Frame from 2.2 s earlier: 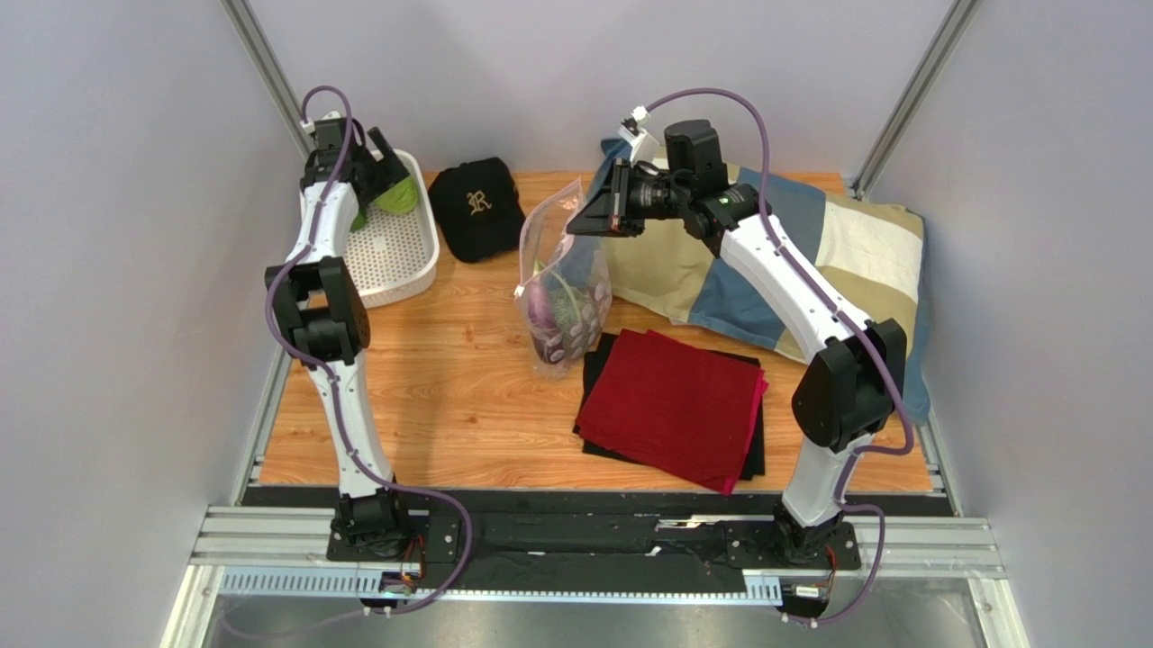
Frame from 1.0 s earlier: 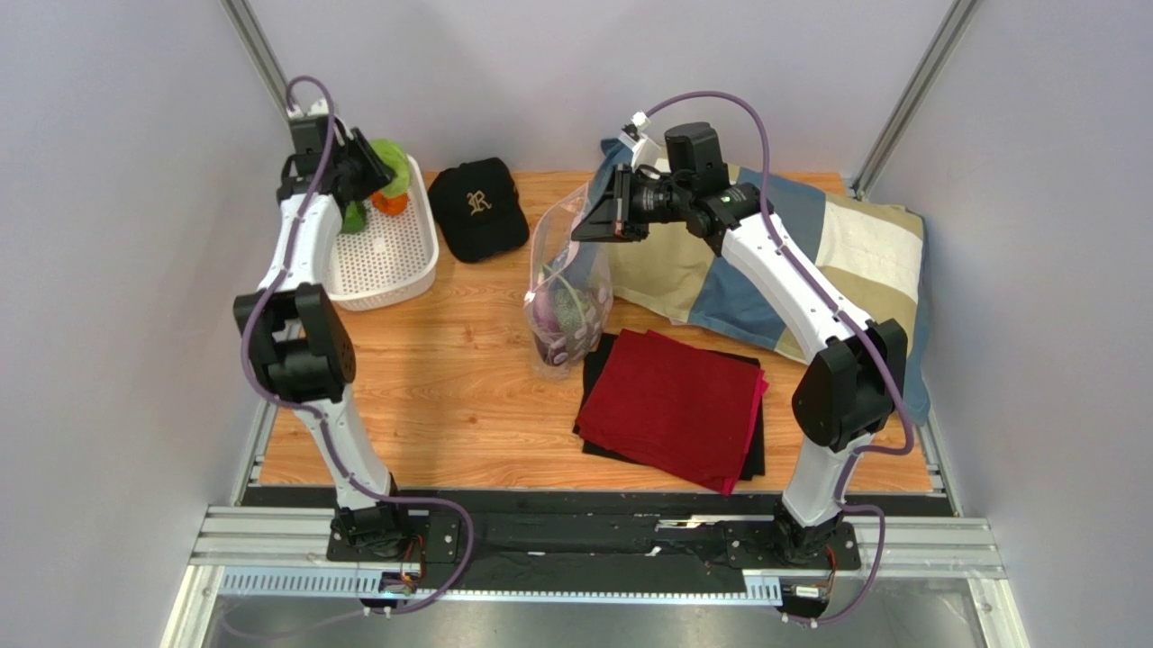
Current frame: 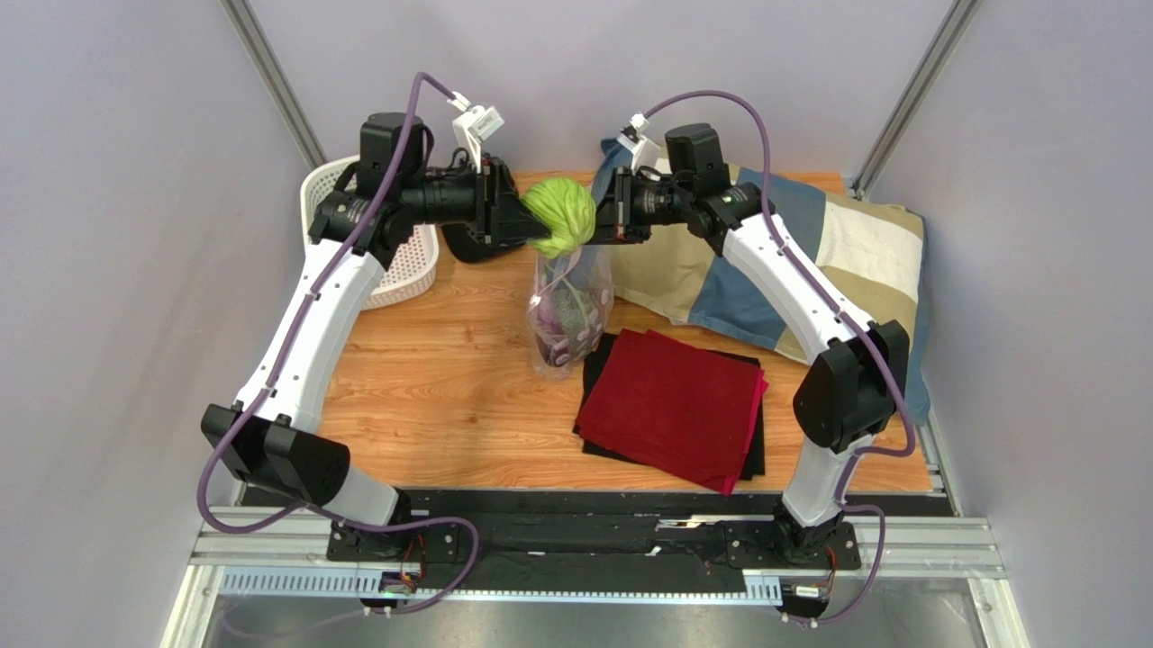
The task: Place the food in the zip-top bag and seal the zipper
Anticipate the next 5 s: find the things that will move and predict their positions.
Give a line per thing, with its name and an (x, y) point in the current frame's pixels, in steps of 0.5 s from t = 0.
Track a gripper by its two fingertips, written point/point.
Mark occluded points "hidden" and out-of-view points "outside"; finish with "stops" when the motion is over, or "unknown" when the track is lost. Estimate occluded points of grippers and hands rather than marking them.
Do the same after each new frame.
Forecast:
light green cabbage: (560, 214) (533, 232) (553, 250) (564, 306) (566, 310) (568, 312) stops
left gripper: (544, 238)/(550, 225) (516, 252)/(526, 234) (535, 271)/(565, 215) (512, 242)/(529, 227) (367, 194)/(399, 178) (359, 208)/(390, 193) (368, 214)/(398, 193) (374, 213)/(400, 196) (370, 205)/(397, 187) stops

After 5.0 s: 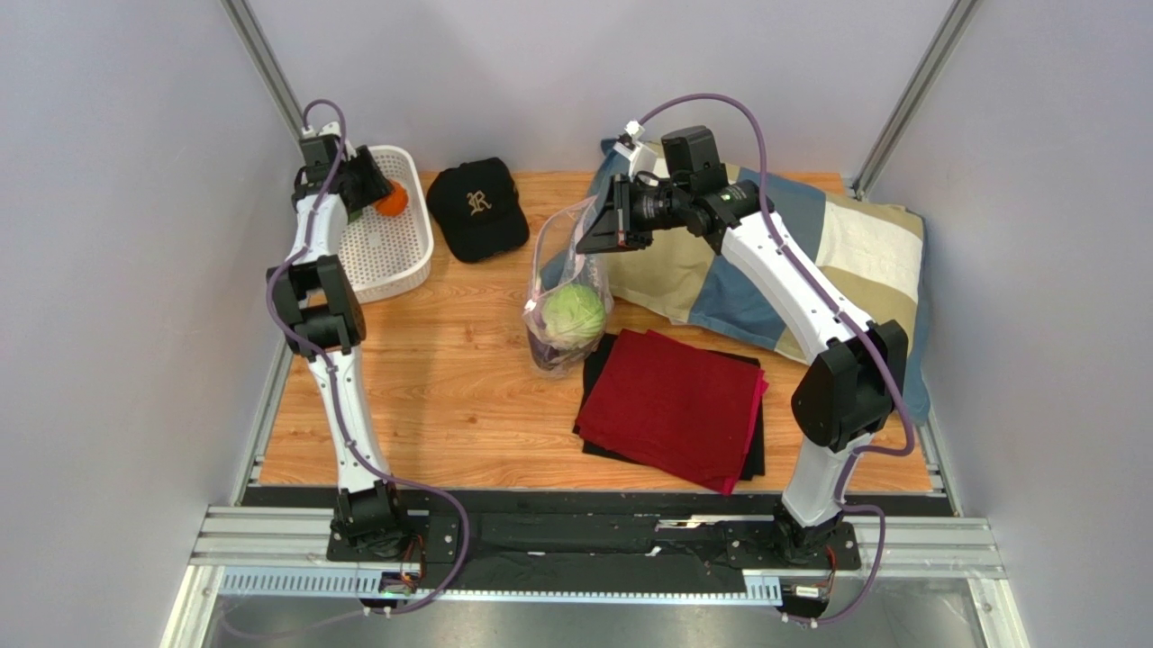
clear zip-top bag: (569, 288) (560, 284) (549, 284) (544, 286) (547, 281) (553, 282) stops
small orange pumpkin: (389, 198) (449, 136) (513, 207) (538, 253) (554, 262) stops
green bell pepper: (342, 207) (341, 206) (338, 204) (337, 205) (337, 207) (339, 207) hidden hidden hidden (339, 158) (443, 177)
left gripper: (375, 203)/(393, 187) (434, 154)/(452, 134) (508, 219)/(518, 200) (523, 245)/(547, 231) (420, 197)/(451, 177) (345, 189)/(370, 186) (340, 210)/(363, 216) (341, 216)/(365, 223) (341, 208)/(363, 217) (337, 179)/(362, 183) (439, 197)/(464, 184)
right gripper: (576, 247)/(578, 252) (568, 241)/(569, 246) (557, 239)/(559, 245) (554, 237)/(555, 242) (559, 232)/(560, 237) (564, 236)/(565, 241) (567, 240)/(569, 245) stops

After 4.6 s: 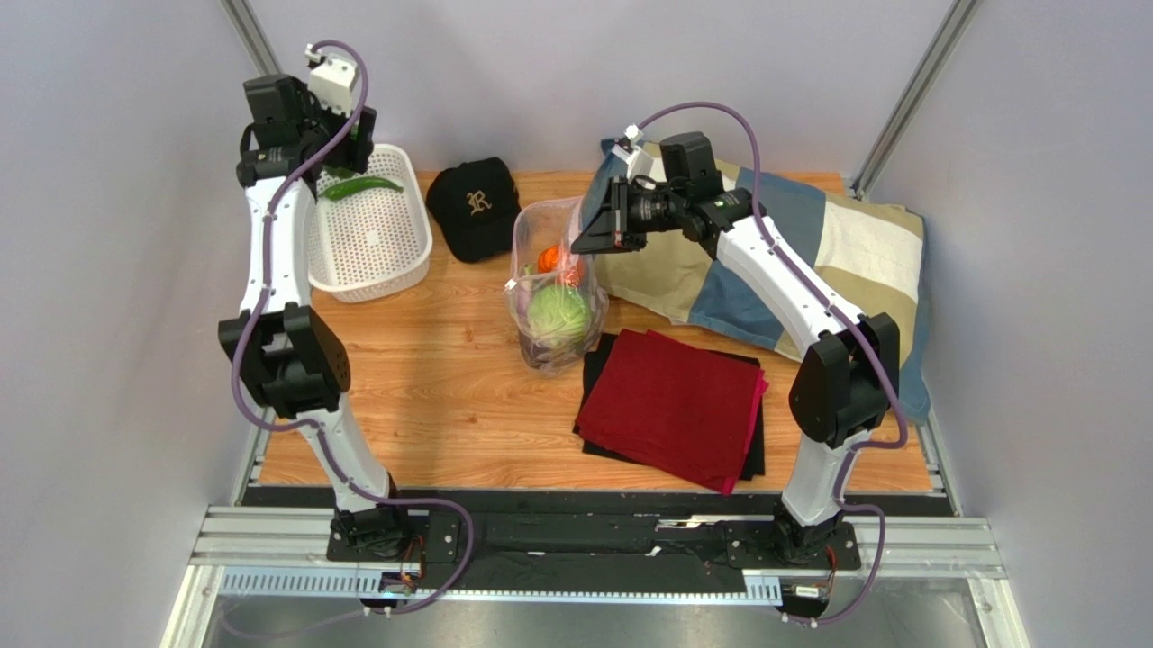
green bell pepper: (339, 158) (483, 184) (532, 227) (531, 254) (530, 256) (533, 254) (539, 252) stops
long green chili pepper: (362, 185) hidden (358, 185) (358, 185) hidden (364, 185) (364, 185) hidden hidden (384, 221) (378, 223)
white perforated basket: (364, 223) (364, 223) (364, 223) (364, 223) (364, 223) (364, 223) (364, 223) (364, 223) (368, 235) (378, 264) (378, 265)
left gripper: (335, 169)/(362, 171) (480, 208)/(504, 189) (530, 237)/(553, 221) (518, 253)/(550, 244) (442, 198)/(473, 180) (362, 186)/(391, 170) (362, 195)/(389, 191) (369, 216)/(395, 222) (372, 255)/(400, 263) (366, 295)/(396, 304) (350, 212)/(379, 212)

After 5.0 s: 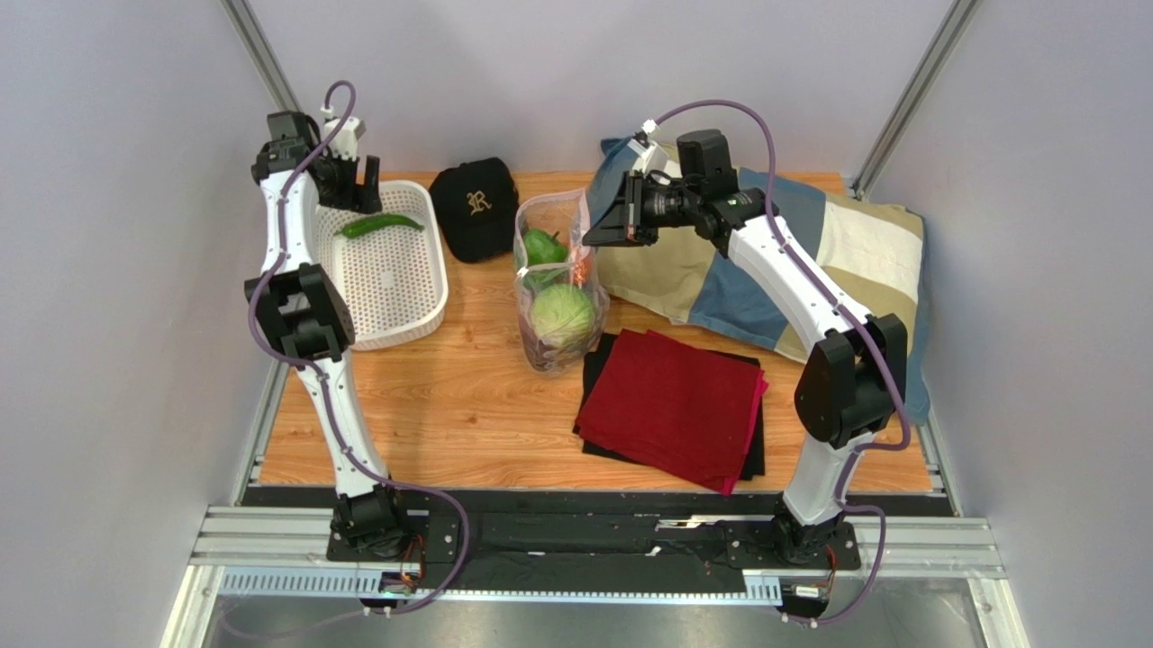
long green chili pepper: (378, 223) (378, 223) (383, 229) (384, 242) (386, 213) (472, 176) (538, 192) (556, 225) (528, 259) stops
left gripper: (349, 211)/(378, 211) (349, 216)/(375, 216) (360, 236)/(382, 234) (366, 248)/(379, 245) (368, 222)/(378, 218) (456, 191)/(464, 185) (521, 208)/(528, 201) (533, 247)/(545, 238) (497, 277)/(533, 258) (487, 249)/(508, 230) (507, 246)/(515, 239)

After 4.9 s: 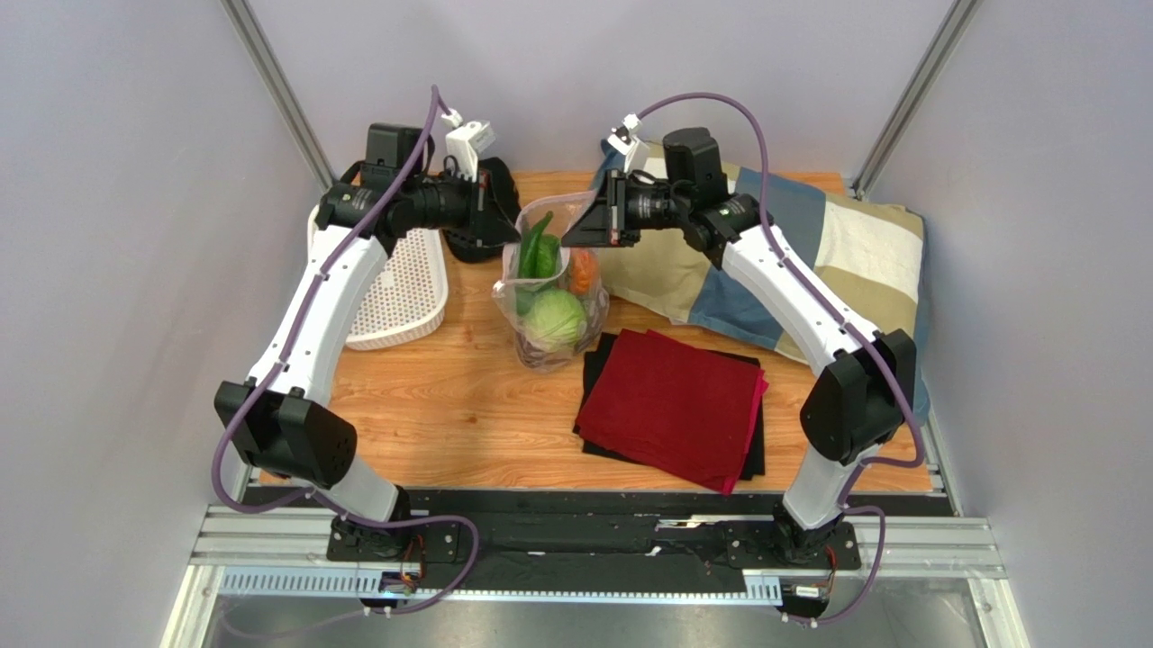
clear zip-top bag: (551, 283) (525, 272) (524, 274) (525, 275) (527, 280) (528, 288) (526, 299) (526, 301) (526, 301) (524, 304) (522, 325)
light green cabbage: (553, 320) (512, 310) (513, 311) (513, 314) (512, 317) (513, 324) (512, 333) (510, 336) (510, 337) (508, 338) (496, 338)
small orange pumpkin: (578, 272) (553, 268) (555, 268) (555, 272) (556, 278) (557, 289) (558, 299) (557, 303) stops
green bell pepper: (539, 257) (516, 250) (515, 252) (516, 256) (518, 262) (520, 270) (521, 285) (521, 292) (521, 293) (521, 299) (521, 308)
long green chili pepper: (530, 259) (508, 272) (508, 275) (509, 282) (512, 290) (515, 301) (515, 312) (515, 316) (515, 319) stops
left gripper: (515, 241)/(521, 236) (444, 282)/(474, 264) (438, 279)/(467, 312) (459, 274)/(477, 301) (472, 281)/(481, 294) (486, 292)/(488, 296) (487, 300)/(489, 303) (484, 303)/(485, 307) stops
right gripper: (560, 241)/(562, 247) (550, 236)/(551, 241) (550, 238)/(551, 243) (551, 236)/(561, 243) (555, 226)/(588, 238) (521, 237)/(543, 274) (488, 268)/(498, 304) (477, 284)/(487, 311) (474, 288)/(485, 308) (479, 295)/(483, 302) (506, 285)/(509, 290)

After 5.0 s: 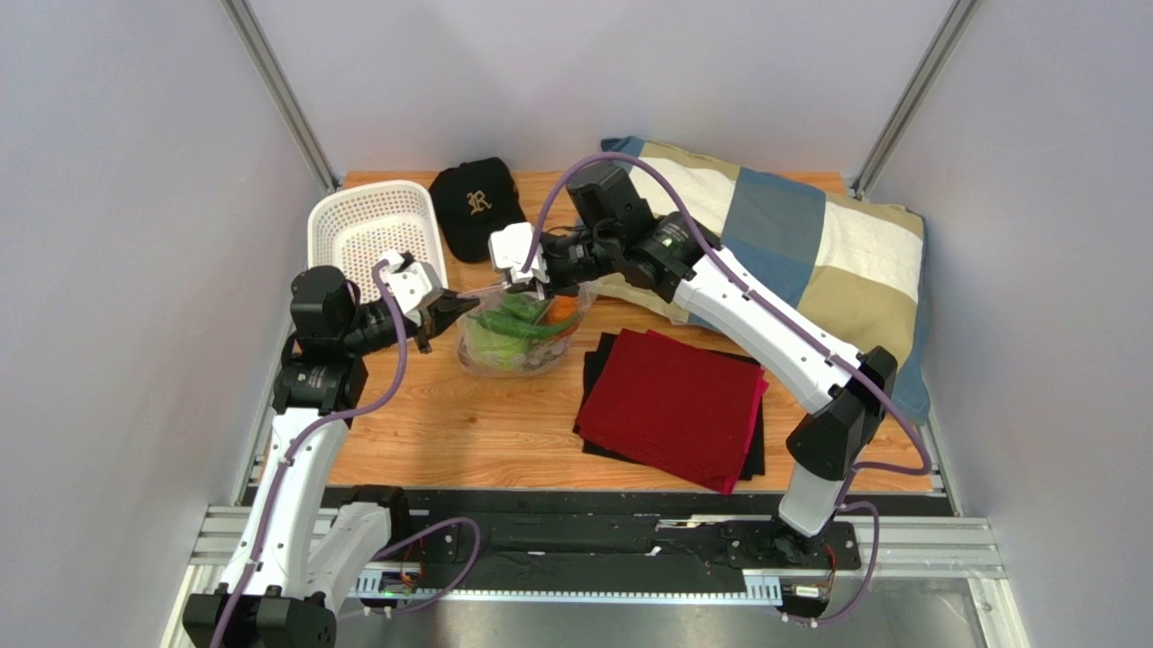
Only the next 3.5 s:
clear zip-top bag: (522, 326) (517, 320) (521, 312) (510, 339) (501, 387) (515, 368) (529, 364) (530, 362)
light green cabbage: (495, 338) (485, 333) (483, 324) (465, 356) (461, 402) (478, 372) (498, 361) (499, 358)
small orange pumpkin: (559, 311) (555, 311) (553, 311) (543, 353) (531, 409) (549, 365) (567, 357) (568, 355)
green bell pepper: (521, 308) (522, 297) (521, 292) (515, 328) (510, 366) (520, 338) (543, 335) (544, 333)
long green chili pepper: (517, 326) (513, 322) (510, 315) (494, 354) (491, 387) (506, 335) (528, 321) (530, 317)
left gripper: (477, 299)/(479, 302) (459, 285)/(461, 288) (452, 268)/(454, 274) (449, 300)/(450, 305) (452, 321)/(454, 326) (464, 300)/(466, 305) (461, 246)/(482, 292) (439, 170)/(468, 227)
right gripper: (506, 284)/(510, 290) (576, 270)/(580, 276) (603, 266)/(607, 272) (602, 323)/(605, 328) (592, 341)/(596, 347) (588, 283)/(591, 289) (569, 269)/(608, 296) (593, 234)/(624, 255)

